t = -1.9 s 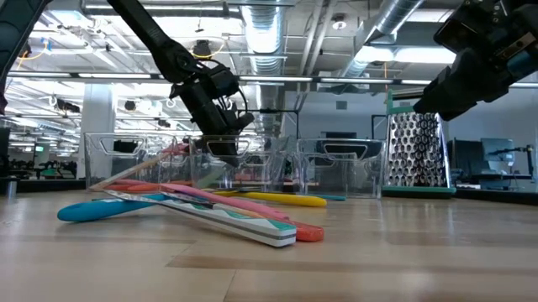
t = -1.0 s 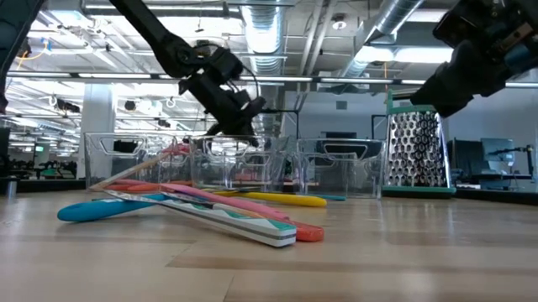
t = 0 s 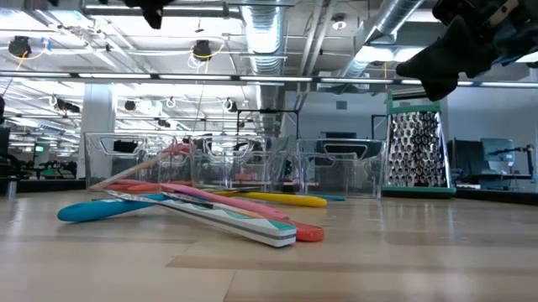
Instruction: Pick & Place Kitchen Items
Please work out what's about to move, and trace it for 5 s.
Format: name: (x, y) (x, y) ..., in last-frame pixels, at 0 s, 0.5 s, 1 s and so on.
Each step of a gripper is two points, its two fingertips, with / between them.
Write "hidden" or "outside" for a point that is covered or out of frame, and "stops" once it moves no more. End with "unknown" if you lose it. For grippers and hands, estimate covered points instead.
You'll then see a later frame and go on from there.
robot's left gripper: outside outside outside outside outside outside (168, 2)/(168, 2) (167, 5)/(167, 5) (167, 5)/(167, 5) (165, 11)/(165, 11) (164, 14)/(164, 13)
robot's right gripper: (397, 69)/(397, 69) (394, 55)/(394, 55) (394, 56)/(394, 56) (394, 55)/(394, 55) (373, 60)/(373, 60) (315, 112)/(315, 112) (278, 163)/(278, 162) (281, 191)/(280, 178) (281, 193)/(281, 182) (286, 195)/(285, 183) (279, 181)/(278, 169)

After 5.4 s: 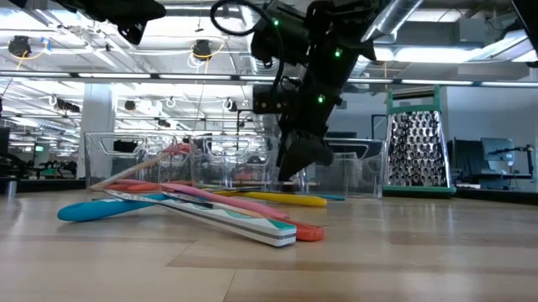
teal-handled knife: (286, 194) (284, 193) (282, 192) (280, 190) (281, 154) (282, 121) (282, 97) (285, 78) (302, 81) (309, 76) (308, 71)
robot's left gripper: (164, 14)/(164, 14) (163, 17)/(163, 17) (162, 20)/(162, 20) (161, 21)/(161, 21) (161, 21)/(161, 21) (161, 21)/(161, 21) (179, 42)/(178, 41) (208, 69)/(208, 66) (228, 46)/(228, 44) (246, 61)/(247, 60) (261, 44)/(261, 37)
robot's right gripper: (279, 180)/(278, 167) (279, 201)/(276, 186) (277, 203)/(276, 197) (277, 201)/(277, 201) (279, 180)/(279, 180) (271, 108)/(271, 108) (257, 56)/(257, 56) (277, 69)/(277, 69) (301, 79)/(301, 79) (300, 65)/(300, 65) (300, 61)/(300, 61)

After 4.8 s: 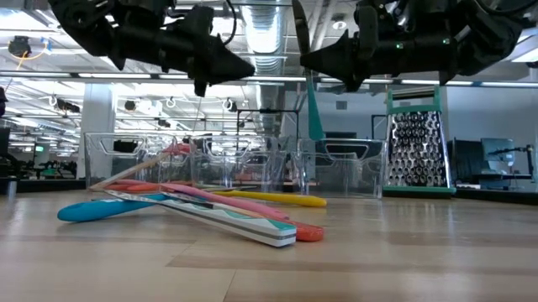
teal-handled knife: (308, 70) (308, 73) (309, 76) (309, 75) (309, 73) (309, 73) (309, 73) (309, 73) (309, 73) (308, 75) (269, 68)
robot's left gripper: (254, 71)/(254, 69) (269, 45)/(268, 34) (290, 42)/(291, 28) (293, 42)/(294, 28) (303, 42)/(305, 28) (311, 43)/(313, 32) (312, 37)/(312, 37) (312, 38)/(312, 38) (312, 39)/(312, 39) (311, 40)/(311, 40) (279, 44)/(279, 44)
robot's right gripper: (300, 61)/(300, 61) (300, 64)/(300, 64) (300, 67)/(300, 67) (300, 64)/(300, 64) (300, 62)/(300, 62) (300, 62)/(300, 62) (300, 62)/(300, 62) (300, 62)/(300, 62) (300, 62)/(300, 63) (299, 58)/(300, 66) (329, 50)/(327, 62)

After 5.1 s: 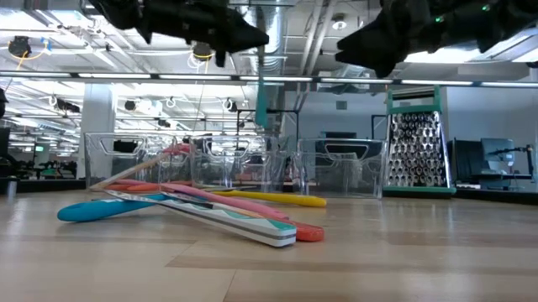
teal-handled knife: (261, 67) (238, 70) (240, 93) (243, 140) (237, 166) (233, 173) (230, 176) (224, 181) stops
pale green knife: (227, 185) (227, 185) (227, 185) (227, 185) (227, 185) (225, 184) (221, 184) (217, 185) stops
robot's left gripper: (269, 39)/(269, 39) (241, 48)/(241, 48) (253, 72)/(253, 72) (260, 123)/(260, 123) (258, 156)/(258, 156) (255, 165)/(255, 165) (260, 162)/(261, 162) (272, 127)/(273, 125) (264, 34)/(264, 34) (218, 2)/(217, 2) (189, 16)/(189, 16)
robot's right gripper: (337, 46)/(335, 57) (362, 60)/(362, 61) (369, 70)/(369, 70) (373, 66)/(373, 66) (371, 67)/(371, 68) (371, 69)/(371, 69) (371, 69)/(371, 69) (372, 73)/(372, 73) (372, 73)/(372, 73) (373, 67)/(373, 67) (370, 60)/(370, 60)

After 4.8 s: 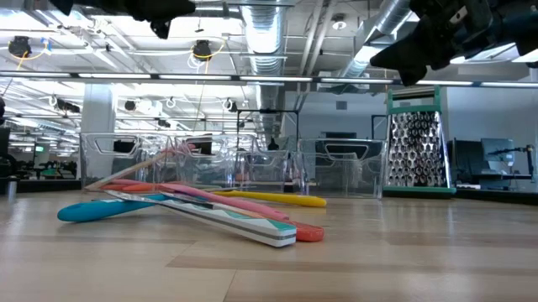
robot's left gripper: (194, 8)/(194, 8) (188, 19)/(188, 19) (189, 17)/(189, 17) (185, 9)/(185, 9) (164, 18)/(163, 18) (158, 26)/(158, 26) (153, 38)/(153, 38) (145, 59)/(145, 59) (145, 63)/(145, 63) stops
robot's right gripper: (370, 61)/(370, 61) (371, 60)/(371, 60) (373, 57)/(373, 57) (361, 70)/(361, 70) (303, 69)/(303, 69) (235, 101)/(235, 101) (218, 146)/(231, 154) (212, 171)/(231, 181) (229, 111)/(238, 114) (214, 155)/(224, 155) (206, 179)/(224, 179)

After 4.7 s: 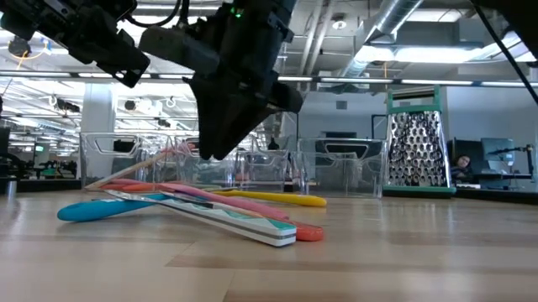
pink knife: (225, 200) (225, 200) (225, 200) (232, 200) (251, 169) (270, 75) (302, 32) (282, 11) (265, 41) (259, 63) (268, 73)
robot's left gripper: (145, 65)/(145, 65) (144, 66)/(144, 65) (145, 65)/(144, 65) (145, 65)/(144, 65) (145, 65)/(145, 65) (147, 42)/(147, 42) (145, 31)/(145, 31) (146, 29)/(145, 29) (146, 30)/(146, 29) (174, 45)/(174, 44) (219, 61)/(219, 61)
robot's right gripper: (207, 156)/(217, 157) (204, 182)/(227, 181) (204, 202)/(225, 200) (215, 204)/(218, 203) (233, 170)/(235, 169) (255, 80)/(257, 80) (294, 39)/(295, 38) outside (245, 23)/(244, 25) (262, 82)/(263, 82) (268, 80)/(269, 80)

